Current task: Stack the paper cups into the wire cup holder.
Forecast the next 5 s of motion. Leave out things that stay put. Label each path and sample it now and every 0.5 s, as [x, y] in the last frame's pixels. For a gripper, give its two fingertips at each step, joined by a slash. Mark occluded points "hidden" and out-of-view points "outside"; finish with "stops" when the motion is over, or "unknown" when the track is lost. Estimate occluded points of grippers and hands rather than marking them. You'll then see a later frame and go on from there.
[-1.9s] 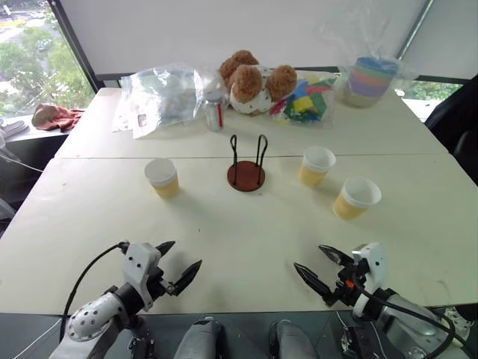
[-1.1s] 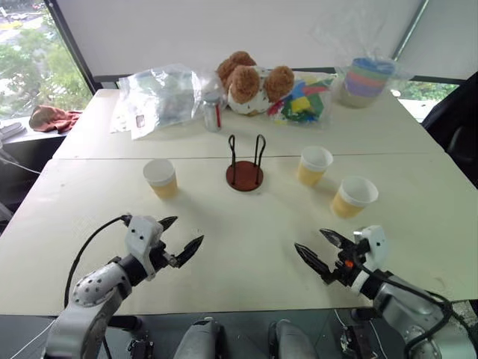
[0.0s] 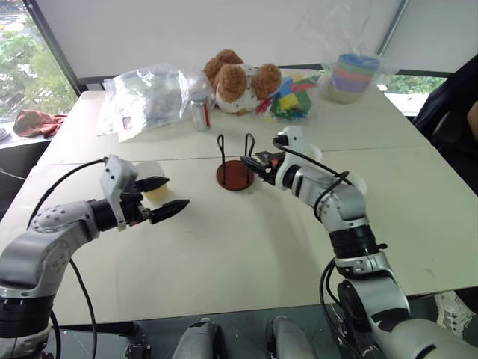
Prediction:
wire cup holder with wooden base: [235, 168] [240, 156] [256, 199] [259, 208] stops
yellow and white paper cup: [345, 193] [346, 192] [346, 192] [347, 193] [347, 193] [346, 193] [348, 191] [317, 141] [283, 156] [266, 195] [261, 201]
left gripper: [170, 179]/[190, 200] [165, 177]/[186, 197] [195, 210]/[206, 241] [208, 207]/[217, 239] [217, 201]/[219, 235] [222, 203]/[219, 241] [219, 208]/[219, 245] [212, 211]/[214, 246] [214, 212]/[216, 247] [216, 212]/[220, 246] [218, 203]/[222, 239]
right gripper: [255, 153]/[240, 157] [250, 145]/[246, 146] [266, 186]/[262, 189] [278, 191]/[261, 206] [336, 193]/[317, 217] [360, 185]/[351, 212] [356, 186]/[345, 204] [331, 139]/[315, 160] [295, 152]/[285, 175] [269, 170]/[279, 194] [300, 136]/[309, 169]

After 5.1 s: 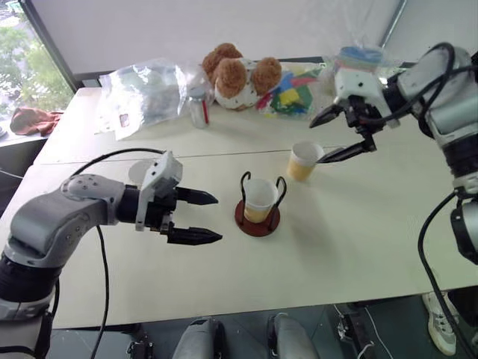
wire cup holder with wooden base: [260, 209] [260, 209] [260, 209] [260, 209] [260, 209] [260, 209] [260, 209] [264, 209] [264, 209] [265, 209] [270, 209]
yellow and white paper cup: [261, 200] [261, 200] [261, 200] [261, 200] [261, 200] [261, 200] [261, 200] [265, 202] [265, 202] [266, 202] [272, 202]
yellow and white paper cup: [306, 161] [306, 161] [308, 158] [287, 156] [274, 164] [268, 171] [262, 195] [267, 197] [267, 197] [268, 197] [273, 197]
yellow and white paper cup: [148, 180] [149, 180] [149, 180] [149, 180] [149, 180] [149, 180] [149, 180] [155, 177] [155, 177] [165, 167] [216, 115]
left gripper: [219, 201]/[223, 237] [222, 197]/[225, 236] [206, 187]/[211, 223] [202, 194]/[206, 230] [201, 197]/[206, 232] [205, 197]/[210, 232] [206, 194]/[211, 228] [149, 150]/[153, 185] [154, 163]/[154, 193] [167, 167]/[166, 185] [212, 114]/[218, 134]
right gripper: [309, 127]/[316, 162] [305, 149]/[308, 179] [311, 156]/[305, 165] [297, 155]/[292, 167] [288, 161]/[283, 176] [282, 169]/[278, 183] [264, 165]/[279, 192] [285, 144]/[284, 173] [291, 153]/[286, 183] [298, 165]/[290, 197] [311, 181]/[301, 215]

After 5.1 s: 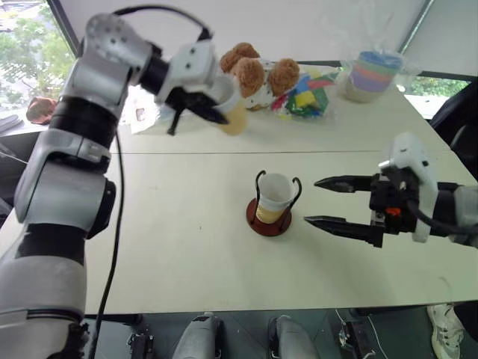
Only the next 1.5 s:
yellow and white paper cup: [226, 105] [276, 153] [270, 171] [270, 192]
left gripper: [221, 104]/[229, 123] [268, 150]/[273, 171] [263, 166]/[263, 188] [282, 119]/[273, 143]
right gripper: [314, 184]/[303, 218] [329, 188]/[311, 216] [330, 191]/[309, 217] [337, 192]/[316, 212]

